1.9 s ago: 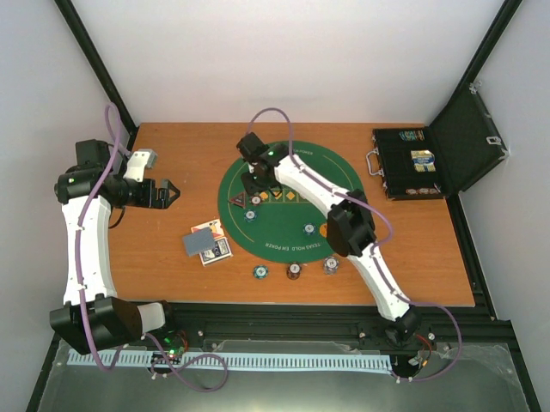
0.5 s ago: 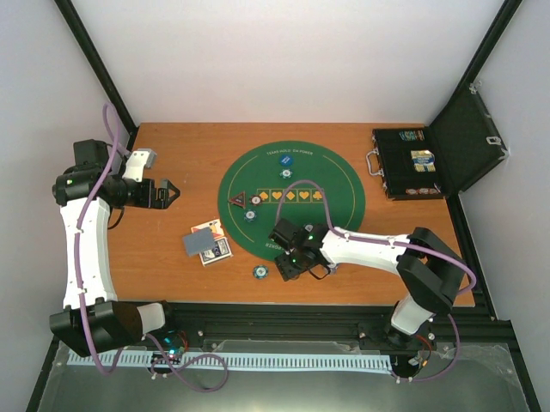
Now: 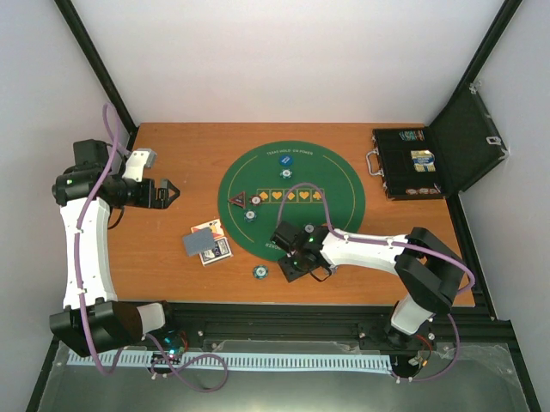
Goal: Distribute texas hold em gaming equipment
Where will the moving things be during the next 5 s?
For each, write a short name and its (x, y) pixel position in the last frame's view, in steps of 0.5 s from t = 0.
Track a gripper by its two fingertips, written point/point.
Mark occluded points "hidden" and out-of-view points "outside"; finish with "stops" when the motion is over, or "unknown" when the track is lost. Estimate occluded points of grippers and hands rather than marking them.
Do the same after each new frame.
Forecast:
robot's right gripper: (285, 272)/(301, 264) (288, 270)/(299, 264) (280, 216)/(292, 211) (288, 175)/(299, 172) (294, 167)/(305, 165) (294, 171)/(304, 169) (290, 171)/(308, 168) (298, 159)/(319, 156) (276, 251)/(299, 240) (280, 271)/(303, 261) (282, 275)/(300, 267)

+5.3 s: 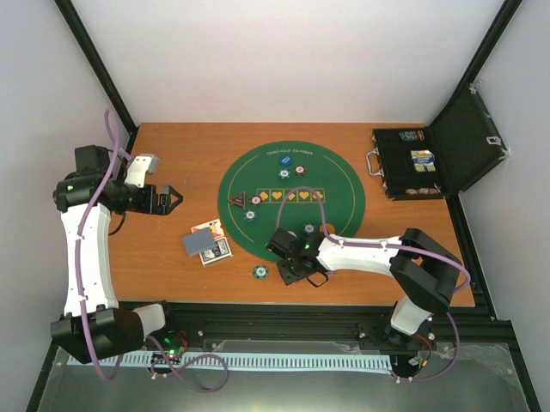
robot's right gripper: (284, 274)/(299, 268) (286, 273)/(298, 267) (285, 274)/(299, 267) (287, 273)/(299, 267) (290, 250)/(303, 245) (320, 210)/(333, 208) (315, 216)/(327, 214) (314, 217)/(326, 215) (314, 217)/(328, 215) (316, 209)/(342, 206) (315, 258)/(344, 252)

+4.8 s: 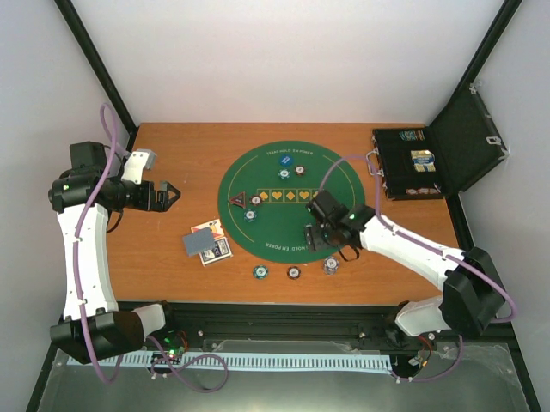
purple and white poker chip stack: (331, 264) hidden hidden hidden hidden hidden hidden hidden hidden (247, 233) (247, 233)
robot's right gripper: (311, 241)/(339, 235) (319, 265)/(345, 260) (322, 265)/(341, 261) (324, 264)/(338, 262) (323, 259)/(337, 256) (283, 231)/(297, 227) (234, 231)/(246, 226) (240, 236)/(252, 231) (240, 235)/(255, 229) (261, 227)/(284, 217) (315, 256)/(341, 250)

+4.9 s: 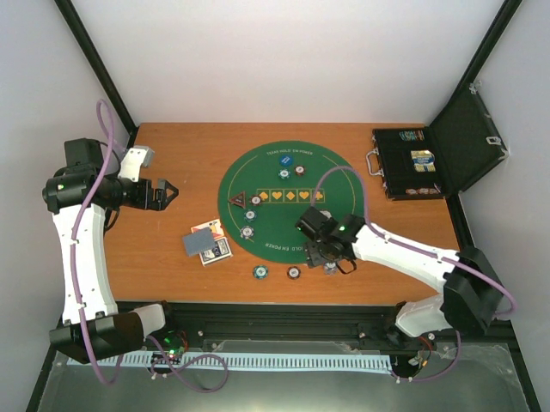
robot's right gripper: (312, 255)/(338, 248) (319, 265)/(345, 260) (320, 262)/(341, 258) (322, 265)/(339, 261) (324, 264)/(337, 262) (322, 265)/(339, 262) (325, 265)/(338, 263) (314, 236)/(328, 233) (306, 171)/(318, 170) (309, 164)/(320, 164) (306, 166)/(318, 166)

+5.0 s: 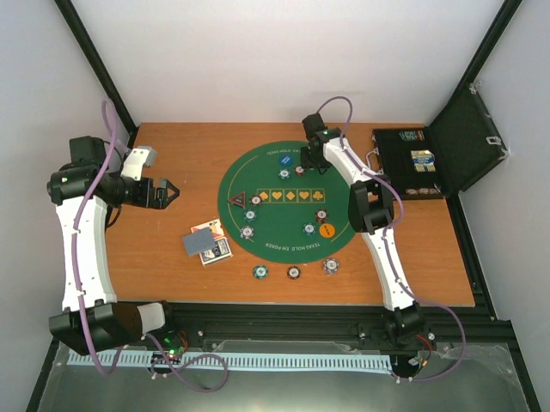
purple and white poker chip stack: (331, 266) (331, 266) hidden hidden hidden hidden hidden hidden hidden (340, 209) (340, 209)
robot's left gripper: (149, 188)/(178, 193) (148, 189)/(178, 193) (148, 189)/(177, 194) (148, 190)/(178, 195) (148, 190)/(178, 195) (148, 190)/(178, 195) (148, 190)/(178, 195) (147, 188)/(177, 194) (147, 189)/(177, 196) (155, 205)/(180, 219) (165, 221)/(183, 242)
robot's right gripper: (305, 165)/(319, 165) (307, 159)/(324, 159) (308, 206)/(335, 202) (319, 257)/(344, 255) (317, 266)/(340, 263) (322, 266)/(335, 264) (322, 266)/(335, 264) (321, 245)/(335, 243) (337, 211)/(350, 211) (335, 206)/(347, 207) (329, 203)/(352, 204)

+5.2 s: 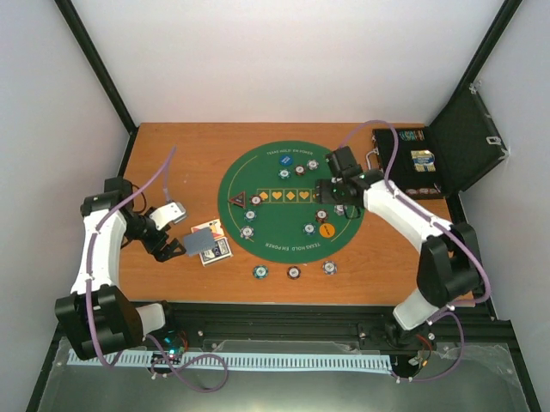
robot's left gripper: (169, 229)/(184, 252) (179, 230)/(186, 256) (184, 229)/(190, 255) (187, 232)/(193, 259) (189, 233)/(194, 260) (189, 230)/(196, 257) (189, 235)/(196, 261) (190, 232)/(197, 259) (191, 234)/(197, 256) (191, 236)/(195, 253) (190, 234)/(194, 252)
robot's right gripper: (317, 195)/(345, 195) (289, 230)/(321, 226) (287, 237)/(320, 234) (286, 241)/(319, 237) (284, 241)/(318, 237) (284, 241)/(318, 237) (284, 241)/(317, 237) (284, 241)/(318, 238) (285, 241)/(318, 238) (285, 241)/(318, 238) (279, 240)/(312, 238)

